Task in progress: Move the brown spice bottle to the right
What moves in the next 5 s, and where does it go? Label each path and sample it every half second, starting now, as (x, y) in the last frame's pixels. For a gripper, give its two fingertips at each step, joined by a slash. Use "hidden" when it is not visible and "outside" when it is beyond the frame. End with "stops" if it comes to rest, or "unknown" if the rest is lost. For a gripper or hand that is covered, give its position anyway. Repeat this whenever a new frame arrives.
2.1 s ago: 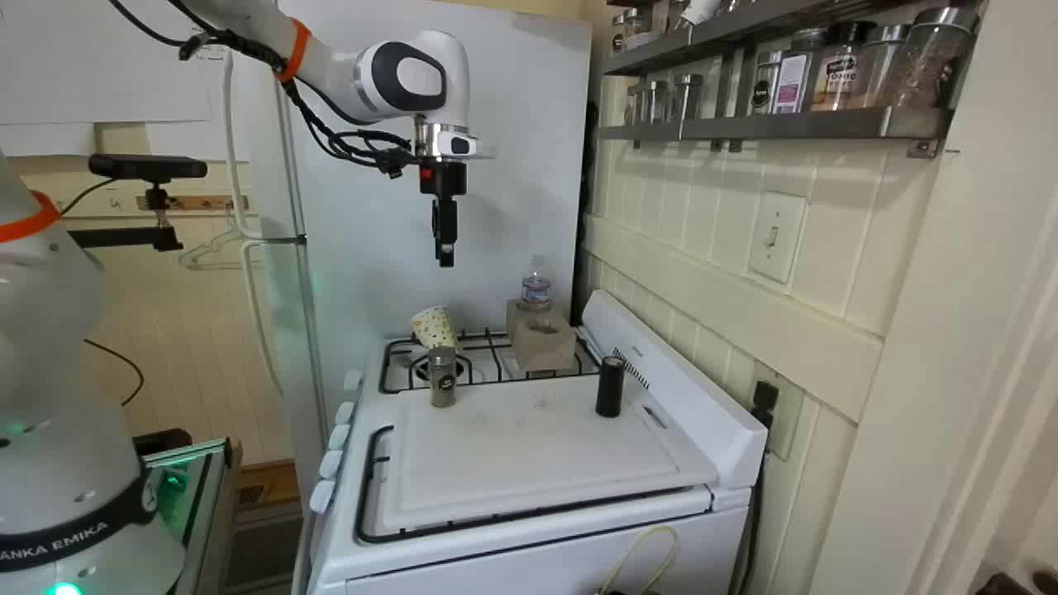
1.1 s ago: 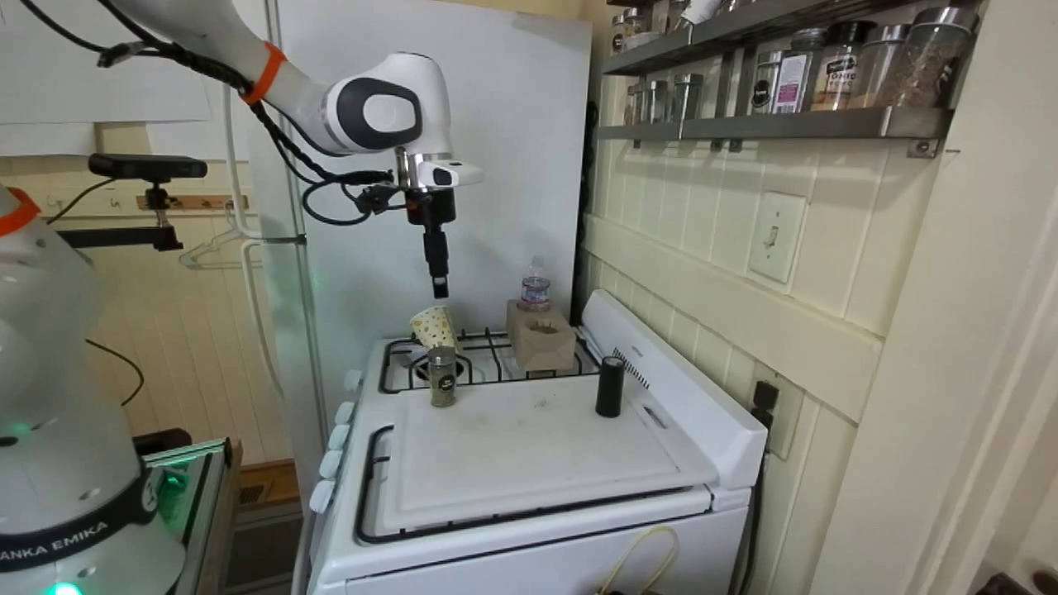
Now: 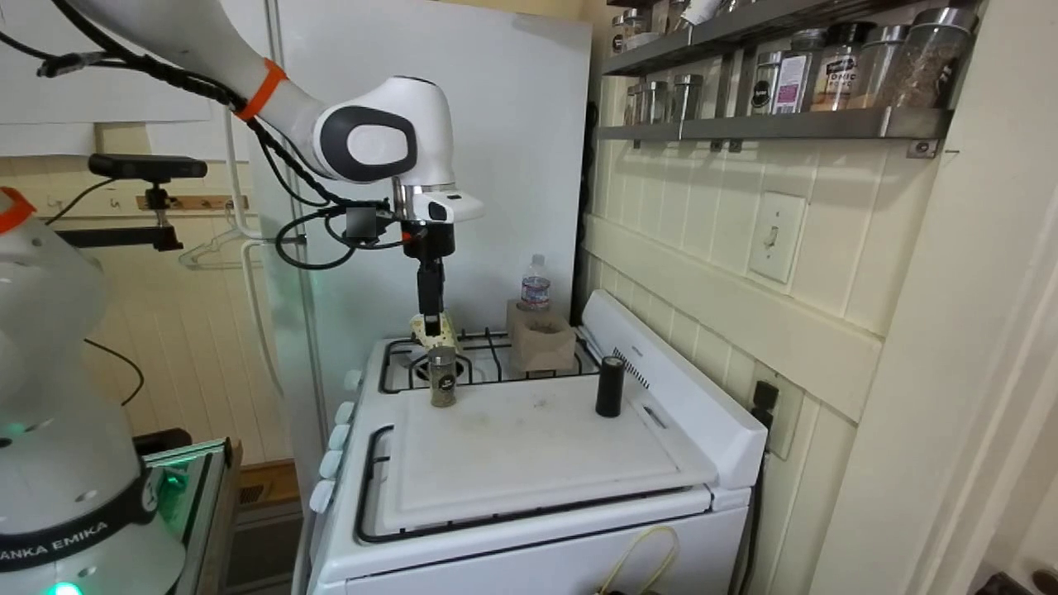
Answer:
brown spice bottle: (441, 377) (441, 377) (441, 377) (441, 377) (441, 376) (441, 374) (445, 364) (463, 363) (490, 369) (502, 374) (504, 377)
gripper: (434, 335)/(437, 314) (440, 354)/(440, 333) (446, 363)/(444, 344) (444, 367)/(441, 350) (442, 364)/(439, 350) (442, 362)/(439, 350) (440, 352)/(439, 339) (460, 337)/(461, 322) (488, 353)/(490, 331) (495, 369)/(500, 343) (497, 371)/(502, 345)

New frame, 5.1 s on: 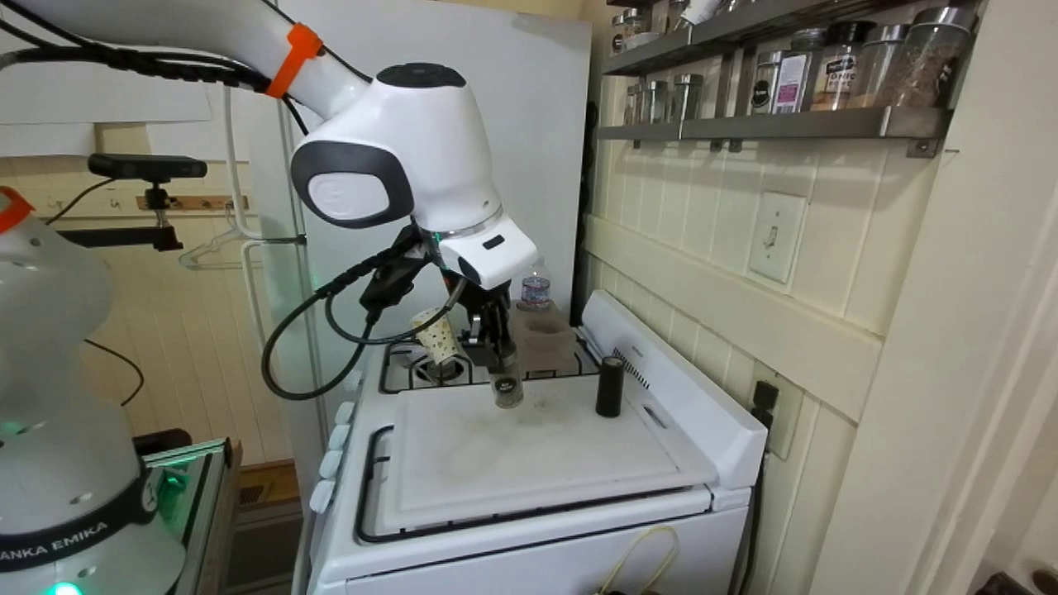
brown spice bottle: (504, 377) (515, 388) (527, 406) (532, 413) stops
gripper: (497, 372)/(503, 346) (511, 383)/(517, 358) (528, 399)/(532, 376) stops

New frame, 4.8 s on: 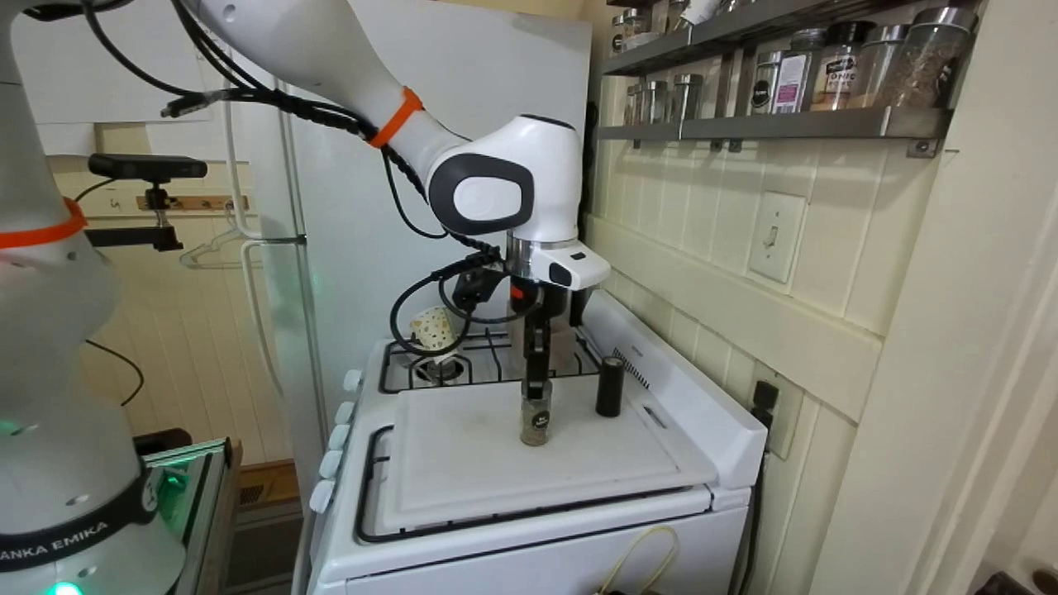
brown spice bottle: (536, 413) (534, 411) (535, 397) (528, 391) (526, 391) (522, 405) (511, 414) (484, 425) (477, 441) (495, 433) (523, 414)
gripper: (535, 398)/(533, 380) (533, 395)/(531, 378) (535, 378)/(533, 362) (523, 374)/(521, 357) (526, 375)/(524, 358) (525, 390)/(523, 373) (520, 397)/(514, 381) (483, 406)/(470, 389) (493, 416)/(472, 402) (501, 413)/(478, 400) (532, 389)/(508, 381)

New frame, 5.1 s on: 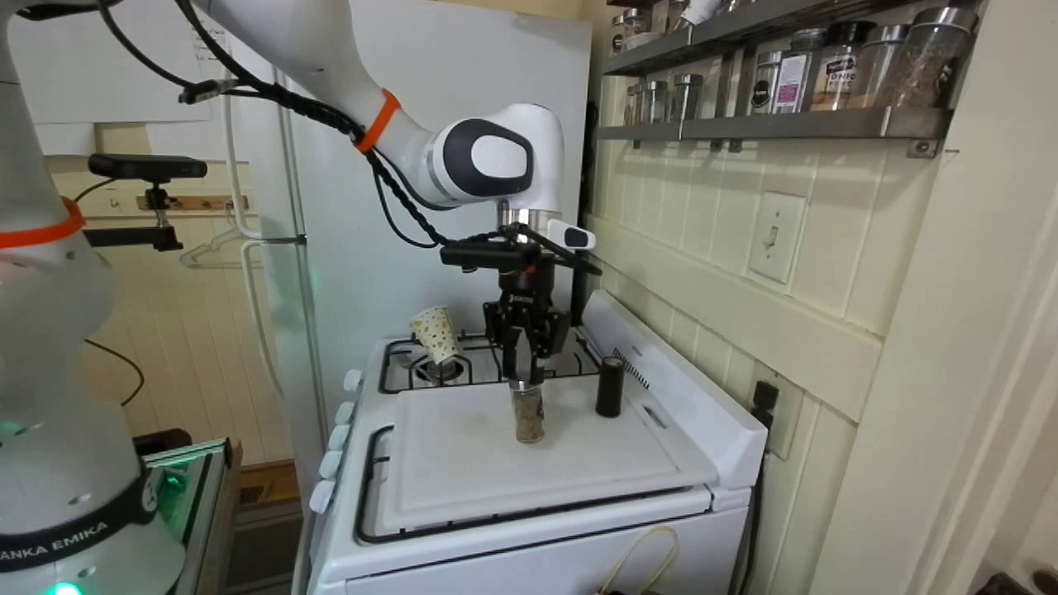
brown spice bottle: (527, 412) (525, 390) (519, 388) (522, 396) (521, 408) (523, 407) stops

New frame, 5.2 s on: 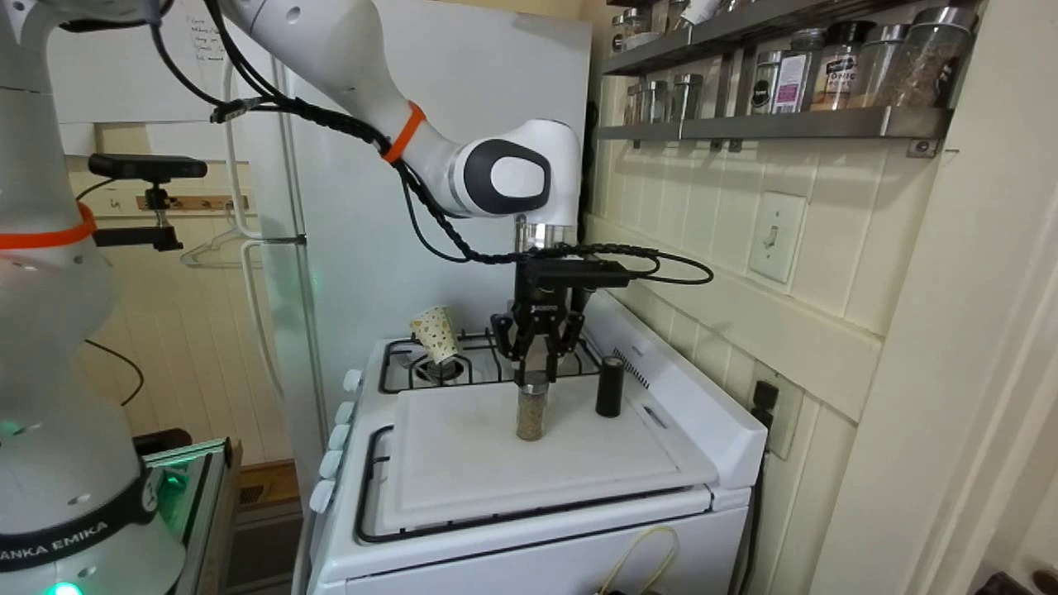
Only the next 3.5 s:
gripper: (549, 382)/(521, 386) (547, 380)/(522, 385) (548, 381)/(517, 387) (552, 379)/(505, 388) (548, 345)/(497, 352) (531, 312)/(476, 315) (491, 293)/(441, 287) (465, 262)/(429, 253)

